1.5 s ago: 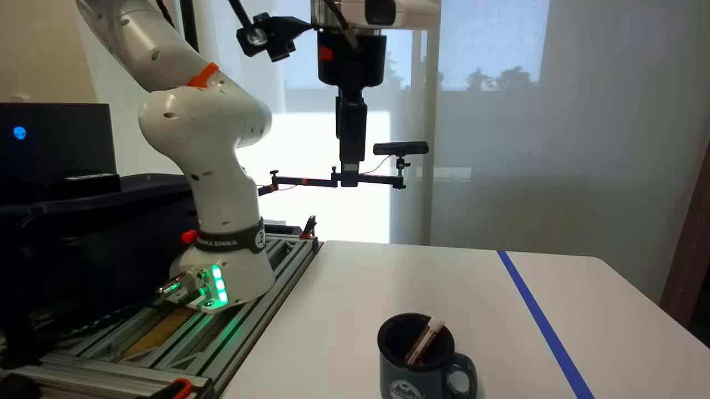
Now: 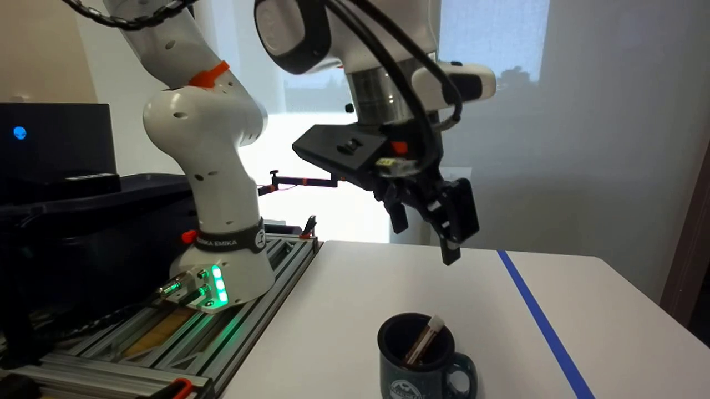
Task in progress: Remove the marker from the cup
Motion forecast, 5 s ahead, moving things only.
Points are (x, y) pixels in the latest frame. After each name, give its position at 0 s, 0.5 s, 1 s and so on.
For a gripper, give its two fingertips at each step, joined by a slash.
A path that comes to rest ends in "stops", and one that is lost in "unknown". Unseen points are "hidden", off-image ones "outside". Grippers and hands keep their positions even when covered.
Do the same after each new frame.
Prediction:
marker with orange cap: (416, 352) (416, 352) (416, 352) (416, 352) (416, 352) (416, 352) (419, 355) (420, 354) (422, 351) (428, 346) (434, 341)
gripper: (449, 260)/(401, 232) (460, 296)/(407, 267) (465, 312)/(411, 282) (463, 335)/(411, 300) (457, 342)/(407, 307) (446, 340)/(425, 325) (441, 341)/(428, 331) (439, 347)/(423, 335) (444, 343)/(422, 326) (440, 337)/(430, 330) (445, 336)/(434, 329)

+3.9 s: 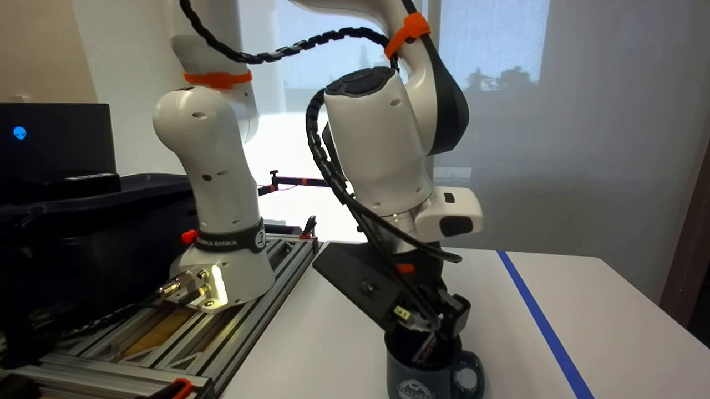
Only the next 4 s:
marker with orange cap: (422, 351) (427, 346) (433, 342) (439, 332) (457, 265) (466, 226) (460, 267) (455, 305) (461, 307)
gripper: (444, 343)/(422, 327) (440, 337)/(430, 330) (444, 337)/(433, 330) (456, 320)/(443, 314) (462, 254)/(449, 251) (475, 207)/(462, 208) (461, 246)/(450, 248) (451, 285)/(440, 288) (454, 285)/(445, 289)

